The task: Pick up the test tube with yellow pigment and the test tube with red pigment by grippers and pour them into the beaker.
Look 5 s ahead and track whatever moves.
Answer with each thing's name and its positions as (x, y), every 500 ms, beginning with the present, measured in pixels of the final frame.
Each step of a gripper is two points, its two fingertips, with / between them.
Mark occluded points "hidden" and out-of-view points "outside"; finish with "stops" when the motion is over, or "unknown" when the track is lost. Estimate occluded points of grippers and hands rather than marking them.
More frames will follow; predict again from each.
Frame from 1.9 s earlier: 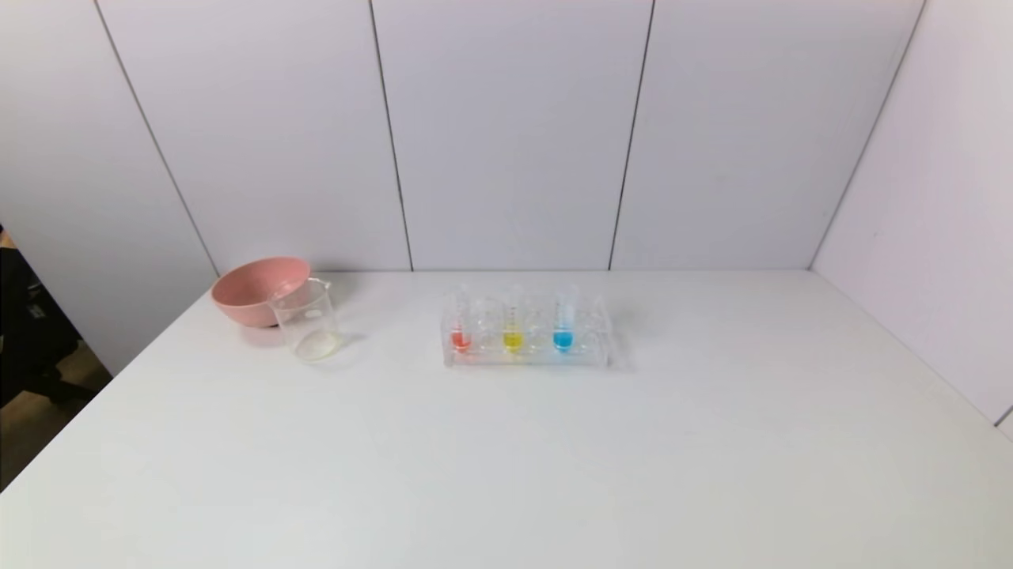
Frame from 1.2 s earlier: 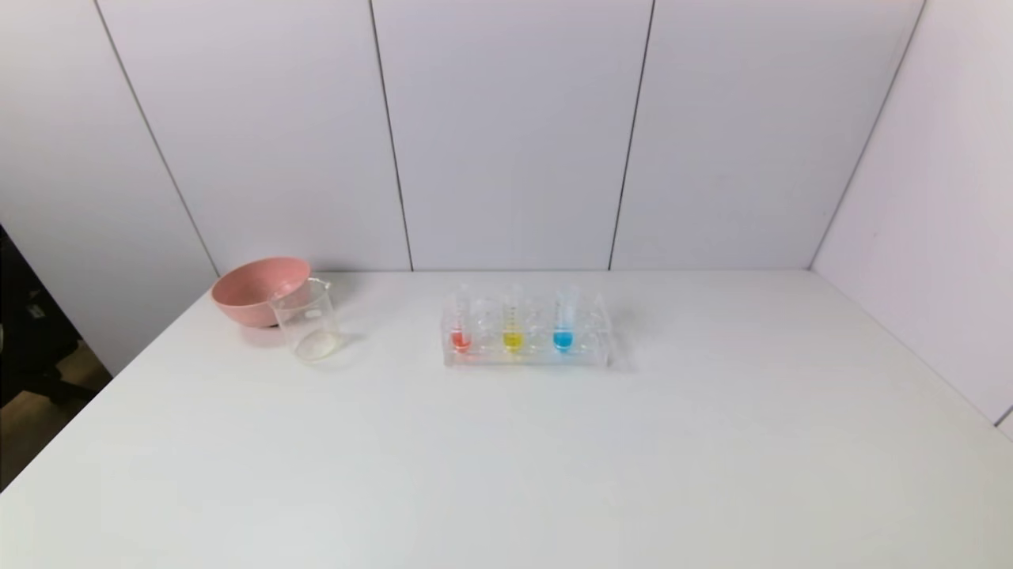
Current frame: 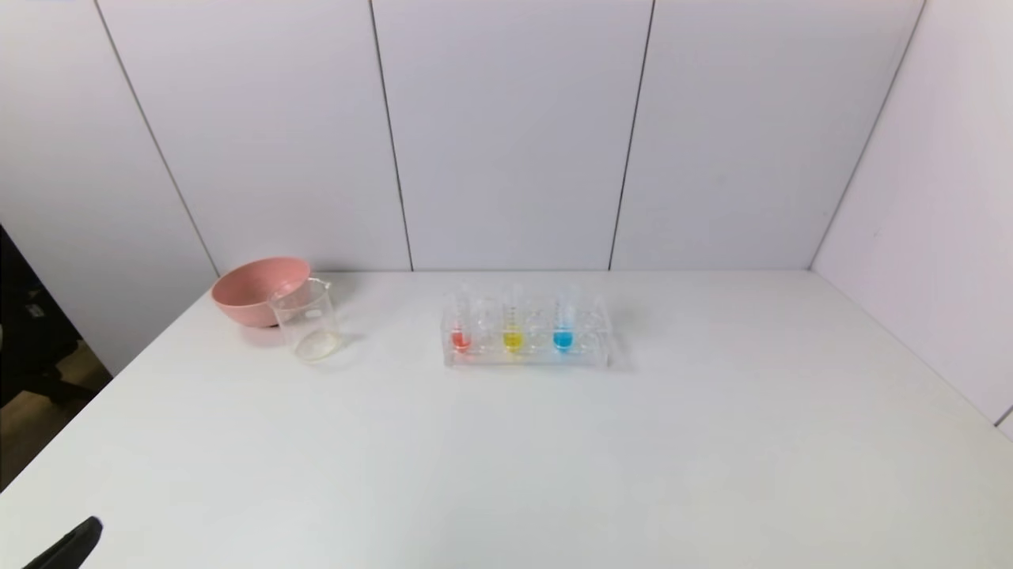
robot's left gripper: outside/(86, 516) (221, 382)/(288, 412) (352, 343)/(426, 353) (405, 307)/(480, 312) (435, 308)/(502, 312) (434, 304)/(499, 309) (428, 299)/(493, 304) (428, 294)/(492, 299) (443, 298)/(481, 301) (459, 294)/(474, 295) (456, 246)/(473, 248)

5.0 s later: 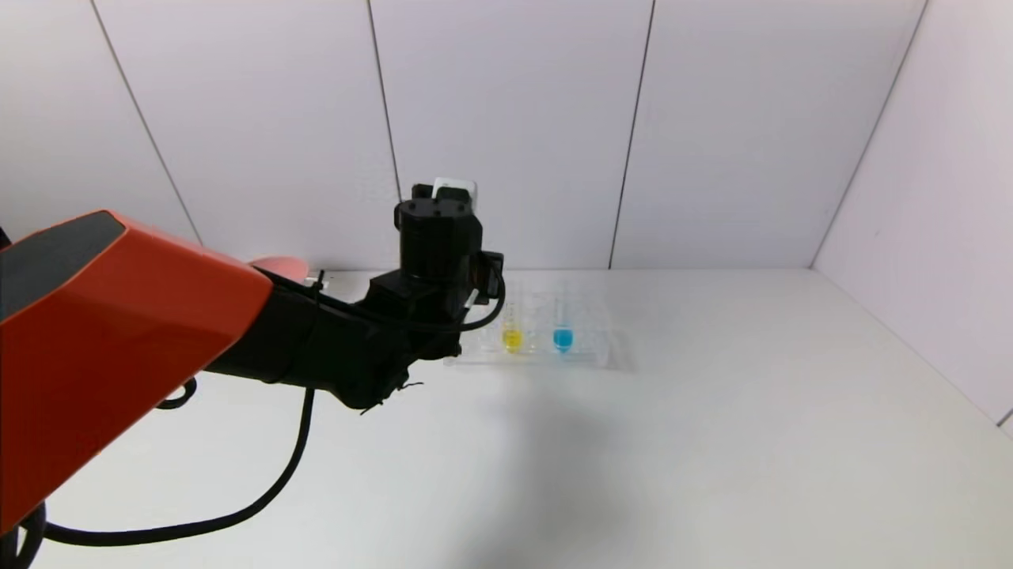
test tube with red pigment: hidden hidden hidden (150, 284) (161, 276) (179, 276) (198, 279) (218, 282) (226, 288) stops
robot's left gripper: (456, 246)/(473, 248) (443, 226)/(461, 228) (317, 231)/(334, 233) (144, 260)/(159, 262) (150, 257)/(164, 262) (221, 261)/(231, 268) (235, 263)/(244, 273) (233, 264)/(240, 275) (246, 272)/(252, 285) stops

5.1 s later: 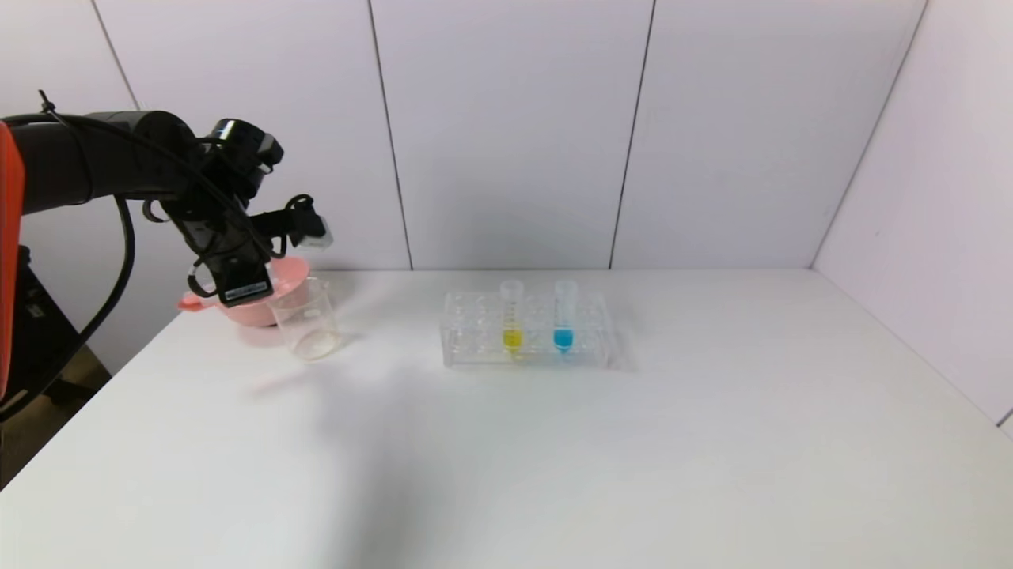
test tube with red pigment: (231, 291) (230, 291) (230, 292) (226, 291) (225, 286) (231, 282) (241, 260) (255, 225) (207, 220) (198, 232) (215, 245)
robot's left gripper: (247, 276)/(252, 290) (245, 276)/(250, 290) (246, 278)/(249, 293) (240, 277)/(244, 292) (234, 270)/(236, 286) (236, 267)/(239, 282) (274, 250)/(282, 263) (264, 204)/(279, 209) (197, 190)/(216, 190) (176, 212)/(195, 210) (209, 227)/(226, 226)

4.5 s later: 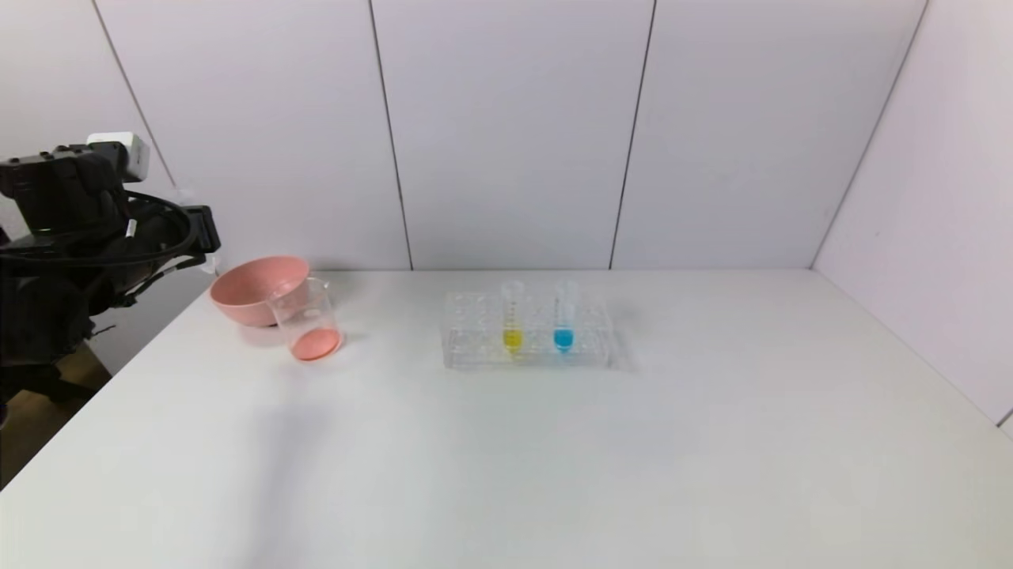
test tube with red pigment: (198, 232) (216, 246) (235, 260) (253, 279) (268, 293) stops
robot's left gripper: (177, 212)/(197, 211) (211, 228)/(227, 227) (231, 245)/(246, 244) (226, 240)/(268, 236) (205, 226)/(271, 220) (216, 233)/(278, 236) (301, 304)/(341, 338) (427, 383)/(493, 447) (455, 346)/(541, 357) (481, 342)/(559, 344) (479, 316)/(552, 317)

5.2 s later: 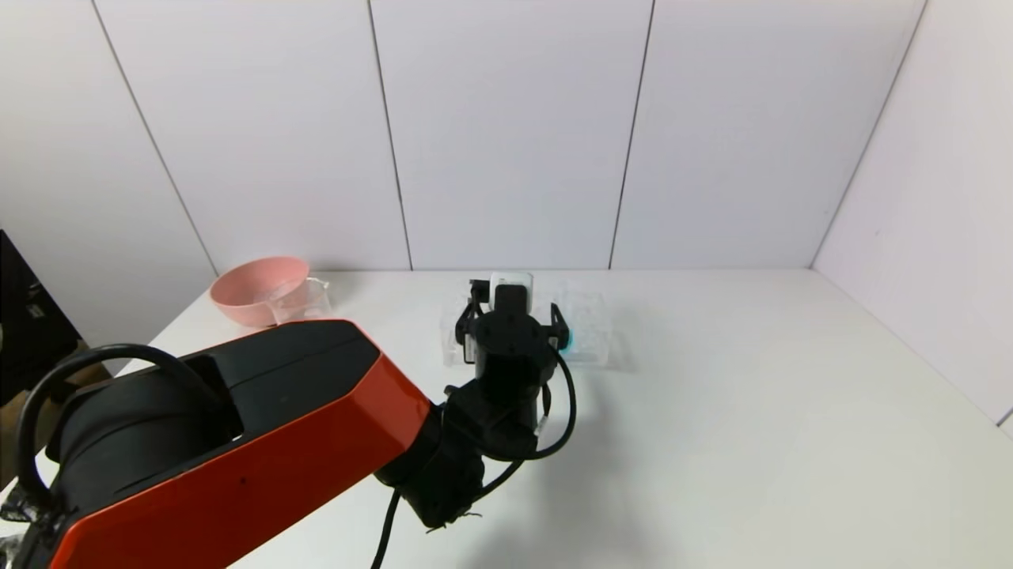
test tube with yellow pigment: hidden hidden hidden hidden hidden hidden hidden (483, 265) (326, 281) (191, 311) (189, 305)
robot's left gripper: (480, 305)/(550, 307) (476, 295)/(543, 297) (480, 294)/(545, 298) (489, 296)/(537, 298) (506, 295)/(521, 296) (508, 277)/(523, 278) (509, 235)/(526, 237) (489, 230)/(507, 233) (335, 246)/(350, 250) (198, 278)/(210, 284) (188, 291)/(198, 299)

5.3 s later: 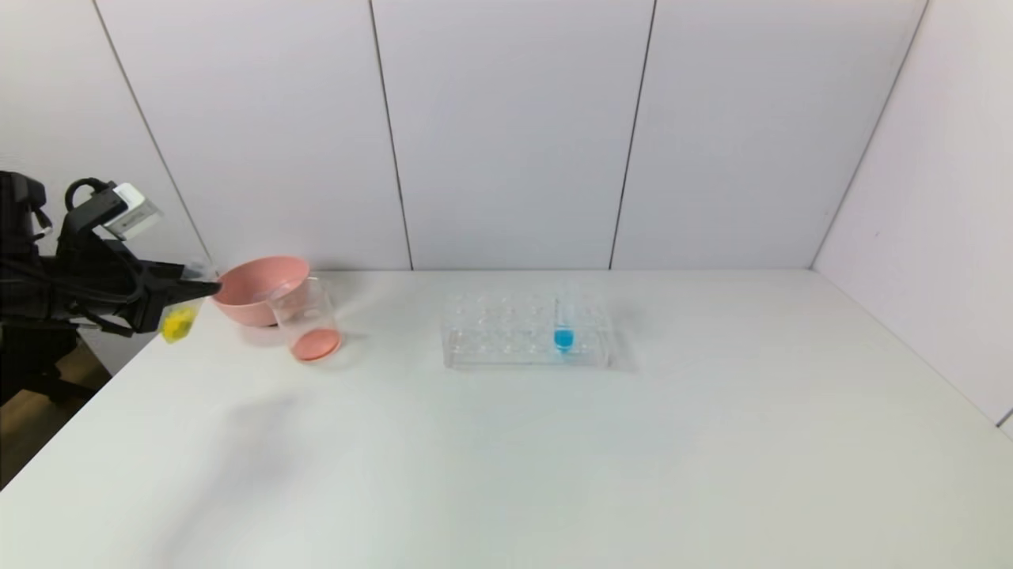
test tube with yellow pigment: (187, 300) (218, 289) (218, 278) (221, 284) (224, 290) (228, 294) (230, 295) (229, 294) (228, 292) (231, 289) (234, 285)
robot's left gripper: (203, 274)/(213, 283) (235, 268)/(243, 277) (235, 257)/(243, 268) (238, 265)/(245, 276) (248, 273)/(254, 285) (252, 281)/(257, 293) (256, 281)/(260, 294) (256, 278)/(260, 291) stops

